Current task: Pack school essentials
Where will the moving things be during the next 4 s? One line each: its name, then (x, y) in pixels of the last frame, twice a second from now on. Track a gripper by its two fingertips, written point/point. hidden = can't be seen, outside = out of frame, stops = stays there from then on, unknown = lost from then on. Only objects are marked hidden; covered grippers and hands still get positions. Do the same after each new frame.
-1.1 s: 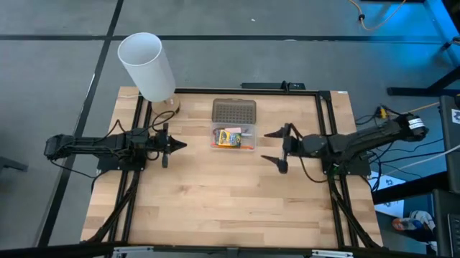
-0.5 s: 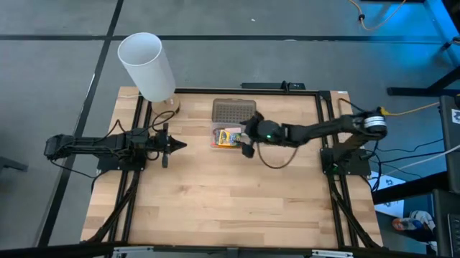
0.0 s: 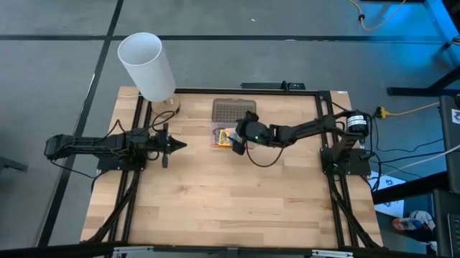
robot's right gripper: (227, 137)/(235, 122) (230, 138)/(238, 123) (228, 139)/(236, 123) (246, 153)/(250, 136) (275, 162)/(276, 143) (288, 168)/(285, 148) (295, 165)/(292, 145) stops

